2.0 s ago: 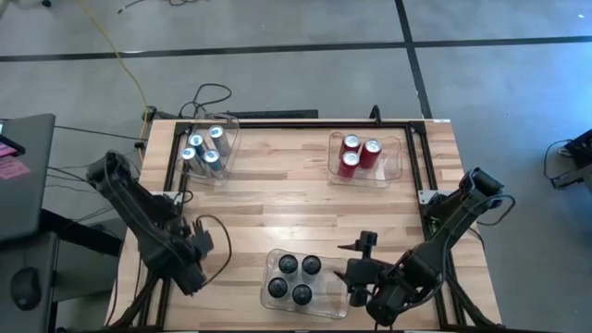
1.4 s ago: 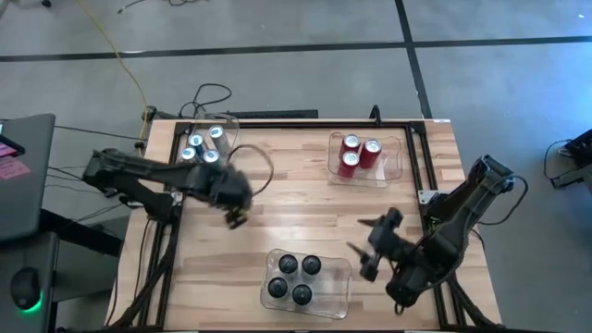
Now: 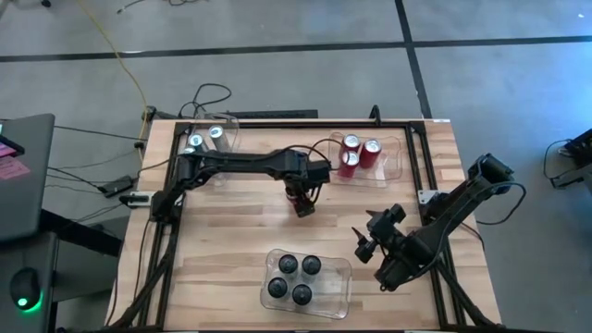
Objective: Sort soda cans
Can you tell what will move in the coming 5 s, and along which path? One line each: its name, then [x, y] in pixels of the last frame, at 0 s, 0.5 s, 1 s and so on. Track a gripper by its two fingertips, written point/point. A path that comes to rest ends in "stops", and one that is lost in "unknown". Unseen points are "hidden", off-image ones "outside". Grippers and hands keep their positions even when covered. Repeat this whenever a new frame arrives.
red soda can: [296, 196] [297, 197] [297, 197] [298, 198] [300, 200] [300, 200] [300, 200] [299, 199] [299, 199] [313, 191] [352, 169]
robot's left gripper: [296, 189]/[303, 207] [298, 189]/[304, 207] [296, 189]/[301, 208] [292, 183]/[295, 206] [295, 178]/[295, 202] [278, 175]/[278, 201] [279, 173]/[282, 196] [285, 169]/[288, 191] [286, 168]/[290, 190] [275, 157]/[283, 178] [272, 153]/[281, 175]
robot's right gripper: [352, 228]/[366, 211] [350, 228]/[364, 212] [349, 224]/[363, 208] [346, 212]/[361, 195] [327, 207]/[334, 186] [306, 201]/[305, 181] [300, 201]/[298, 179] [299, 204]/[296, 182] [298, 206]/[295, 186] [302, 201]/[300, 185] [346, 175]/[350, 158]

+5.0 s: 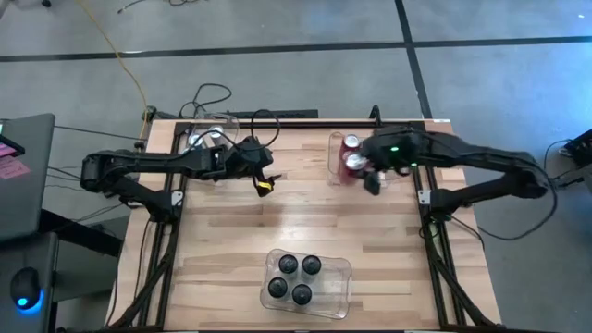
red soda can: [352, 169] [371, 166] [374, 164] [370, 168] stops
robot's left gripper: [272, 153]/[281, 175] [272, 153]/[281, 175] [272, 153]/[281, 175] [272, 153]/[281, 174] [271, 156]/[279, 178] [248, 155]/[258, 176] [213, 166]/[223, 182] [209, 170]/[217, 185] [213, 174]/[218, 185] [217, 177]/[220, 181] [222, 177]/[223, 177]
robot's right gripper: [346, 175]/[350, 158] [365, 169]/[373, 156] [367, 165]/[376, 152] [362, 170]/[372, 158] [358, 173]/[371, 158] [360, 167]/[372, 151] [363, 158]/[371, 139] [359, 160]/[367, 142] stops

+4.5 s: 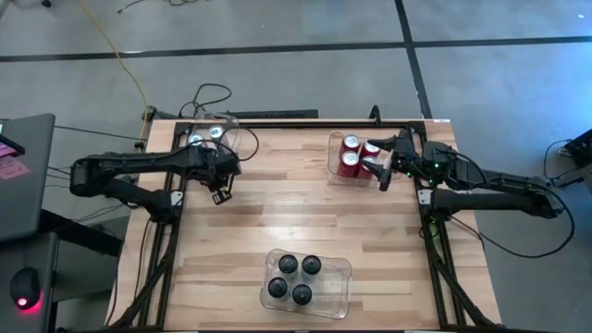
clear plastic bin: [209, 150] [217, 151] [224, 152] [232, 159] [241, 166] [248, 174] [255, 182] [264, 190] stops
silver and blue can: [220, 141] [227, 142] [234, 144] [241, 147] [253, 148] [254, 156] [253, 164] [263, 170] [266, 176] stops
silver and blue can: [201, 150] [209, 152] [217, 153] [223, 156] [234, 161] [241, 170] [246, 179] [254, 185] stops
silver and blue can: hidden hidden hidden hidden hidden hidden [242, 194] [252, 201] hidden hidden [254, 206]
robot's left gripper: [217, 177]/[220, 181] [222, 177]/[223, 177] [240, 183]/[240, 183] [249, 189]/[249, 189] [256, 198]/[256, 198] [264, 207]/[264, 207] [267, 221]/[267, 221] [275, 228]/[275, 229] [276, 226]/[279, 229] [279, 224]/[283, 231] [257, 188]/[260, 197]
robot's right gripper: [359, 161]/[367, 142] [359, 161]/[367, 142] [359, 161]/[367, 142] [359, 163]/[367, 143] [359, 165]/[366, 146] [359, 165]/[366, 146] [358, 167]/[365, 147] [358, 167]/[365, 147] [358, 168]/[365, 149] [346, 171]/[351, 152] [326, 184]/[330, 165]

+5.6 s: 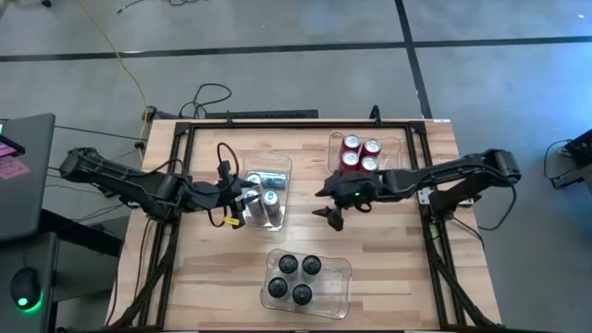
silver and blue can: [256, 188] [256, 188] [256, 188] [256, 188] [256, 188] [256, 188] [258, 188] [260, 188] [260, 186] [257, 189] [243, 167]
robot's left gripper: [258, 186]/[261, 195] [252, 175]/[255, 184] [241, 166]/[244, 174] [241, 169]/[244, 177] [244, 167]/[247, 179] [247, 163]/[252, 179] [254, 175]/[258, 190] [260, 177]/[264, 190] [256, 173]/[261, 186] [256, 176]/[260, 188] [240, 152]/[246, 165]
robot's right gripper: [312, 213]/[315, 196] [307, 186]/[311, 169] [287, 171]/[286, 154] [276, 176]/[275, 160] [290, 163]/[290, 147] [296, 172]/[296, 157] [300, 171]/[300, 157] stops

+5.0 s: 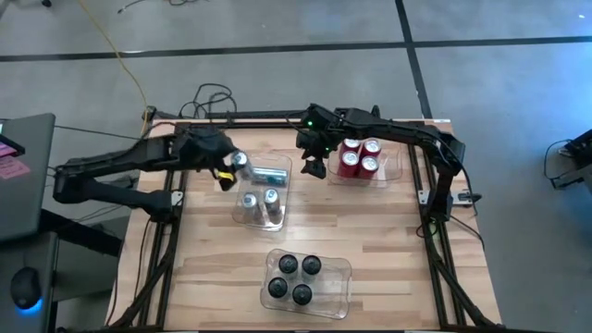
silver and blue can: [243, 167] [227, 166] [227, 173] [227, 179] stops
robot's left gripper: [240, 152]/[246, 165] [220, 150]/[229, 162] [221, 165]/[229, 176] [221, 165]/[231, 177] [218, 157]/[229, 172] [235, 158]/[242, 177] [236, 157]/[243, 176] [245, 165]/[250, 184] [247, 184]/[250, 202] [248, 189]/[250, 209] [253, 193]/[255, 209]
robot's right gripper: [301, 173]/[302, 159] [301, 173]/[302, 159] [288, 175]/[289, 161] [266, 174]/[267, 158] [262, 176]/[266, 163] [276, 179]/[280, 164] [304, 164]/[311, 147] [337, 188]/[344, 173] [330, 206]/[334, 190] [325, 205]/[329, 189] [325, 205]/[329, 188]

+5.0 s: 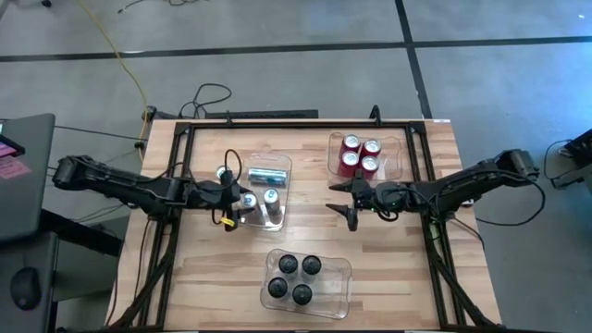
silver and blue can: [253, 207] [246, 195] [222, 192] [222, 201] stops
robot's left gripper: [253, 193]/[255, 209] [248, 182]/[251, 196] [220, 177]/[225, 190] [220, 185]/[225, 197] [221, 186]/[228, 199] [222, 186]/[230, 201] [228, 166]/[234, 189] [253, 160]/[254, 182] [261, 164]/[260, 184] [265, 167]/[263, 186] [262, 170]/[262, 182]

